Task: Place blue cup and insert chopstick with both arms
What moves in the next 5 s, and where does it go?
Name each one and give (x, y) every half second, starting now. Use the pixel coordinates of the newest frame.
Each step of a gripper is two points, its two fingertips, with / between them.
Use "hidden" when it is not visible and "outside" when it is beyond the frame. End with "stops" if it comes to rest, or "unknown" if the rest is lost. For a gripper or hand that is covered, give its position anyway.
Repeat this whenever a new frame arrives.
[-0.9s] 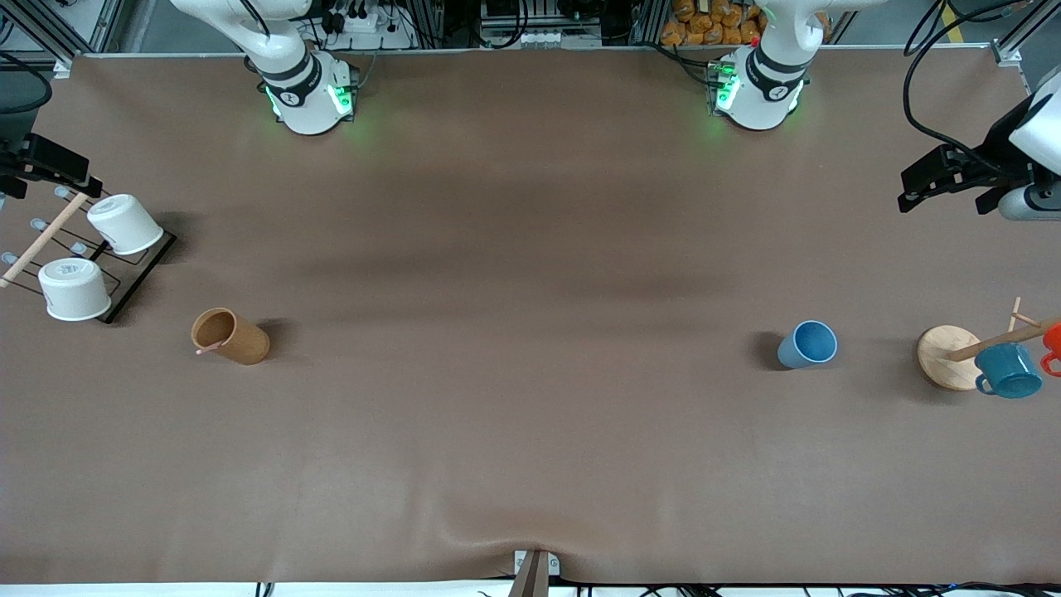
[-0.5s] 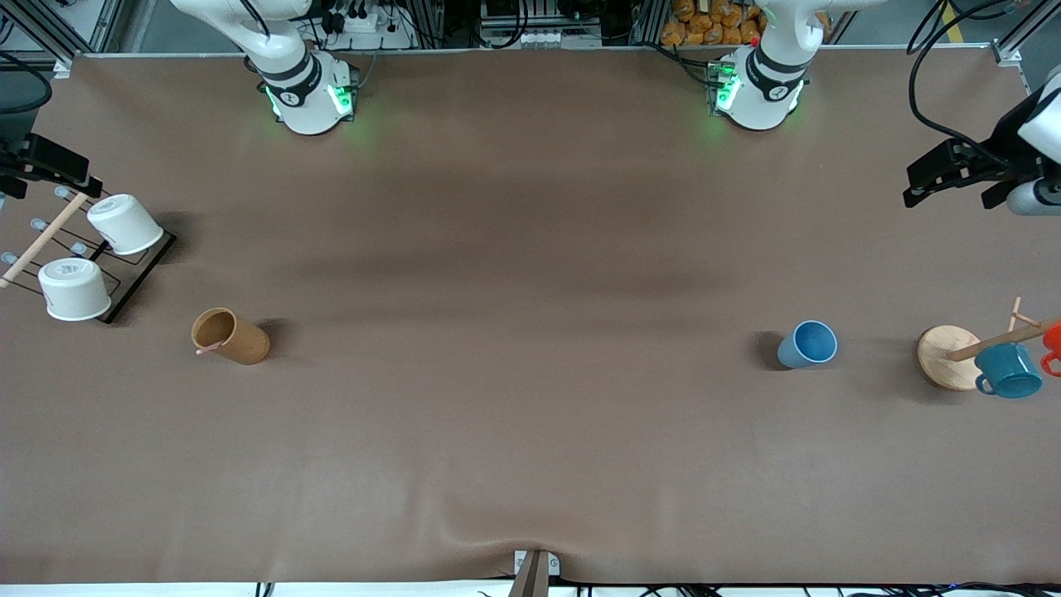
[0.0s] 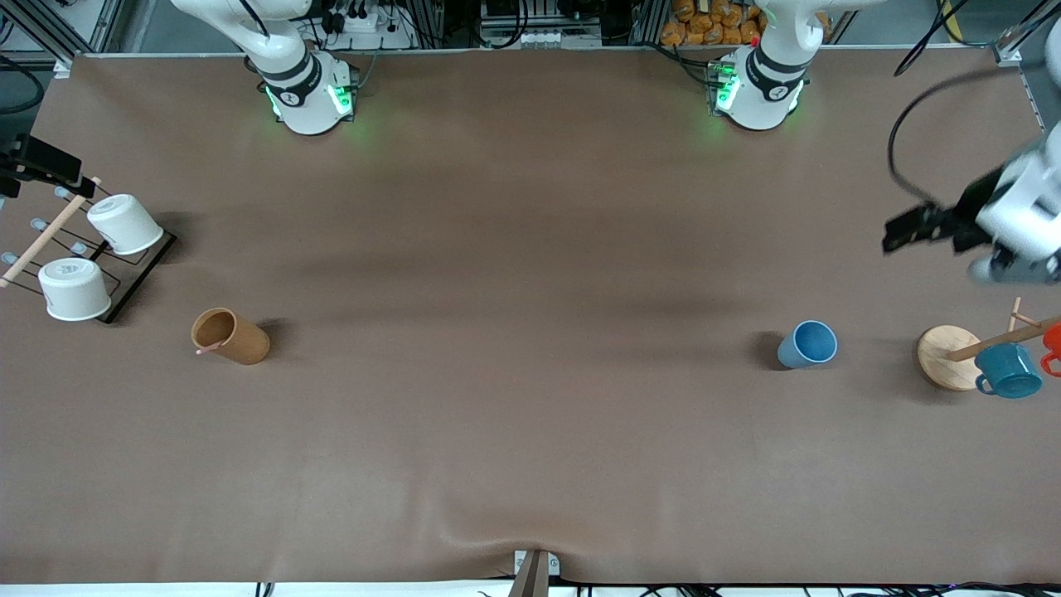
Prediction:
blue cup: (807, 345) (807, 345) (806, 345) (801, 346) (796, 346) (757, 342) (654, 322) (569, 292) (528, 276) stops
robot's left gripper: (888, 246)/(953, 246) (845, 313)/(899, 311) (826, 331)/(874, 328) (815, 344)/(850, 341) (821, 347)/(825, 347) (785, 350)/(787, 350) (670, 325)/(673, 325) (570, 288)/(573, 288) (544, 276)/(552, 276) (550, 270)/(595, 263) (692, 308)/(743, 285)
robot's right gripper: (21, 191)/(92, 191) (16, 206)/(84, 209) (82, 285)/(141, 287) (138, 330)/(190, 334) (185, 345)/(236, 350) (175, 350)/(225, 357) (188, 348)/(225, 354) (203, 346)/(220, 348) (207, 347)/(212, 348) (191, 340)/(196, 341) (188, 331)/(195, 331)

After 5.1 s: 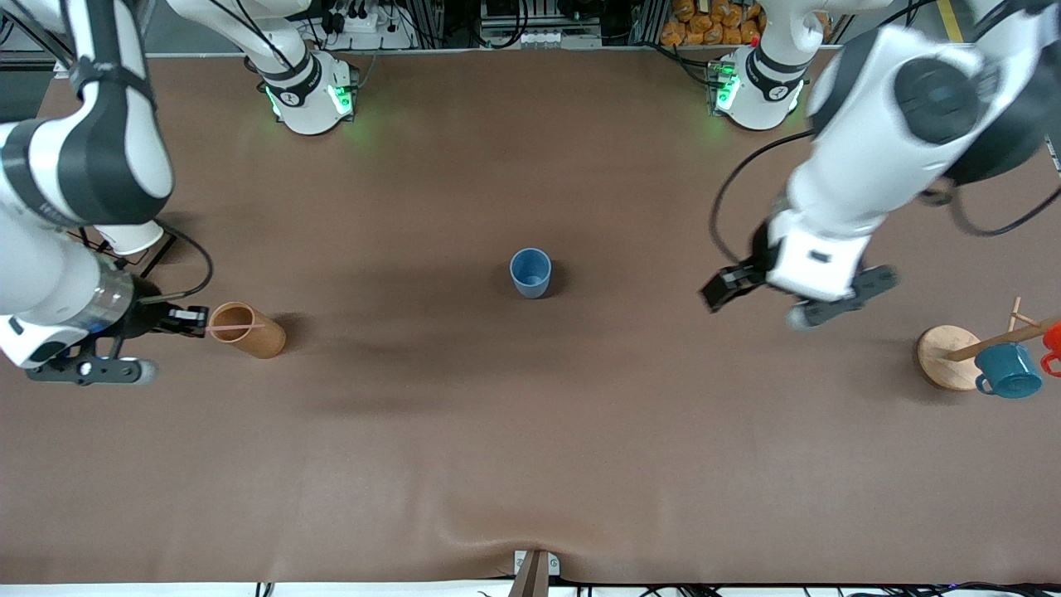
pink chopstick: (234, 327) (348, 309) (462, 279) (526, 252) (534, 258) (534, 267) (533, 272) (533, 277) stops
robot's left gripper: (713, 305)/(765, 281) (833, 253)/(896, 237) (881, 224)/(950, 214) stops
robot's right gripper: (196, 331)/(202, 331) (336, 308)/(342, 306) (463, 263)/(470, 262) (523, 230)/(529, 228) (532, 240)/(537, 239) (535, 245)/(540, 244) (535, 249)/(540, 249) (529, 256)/(538, 255) (509, 257)/(554, 253) (453, 261)/(509, 255) (273, 294)/(337, 281)

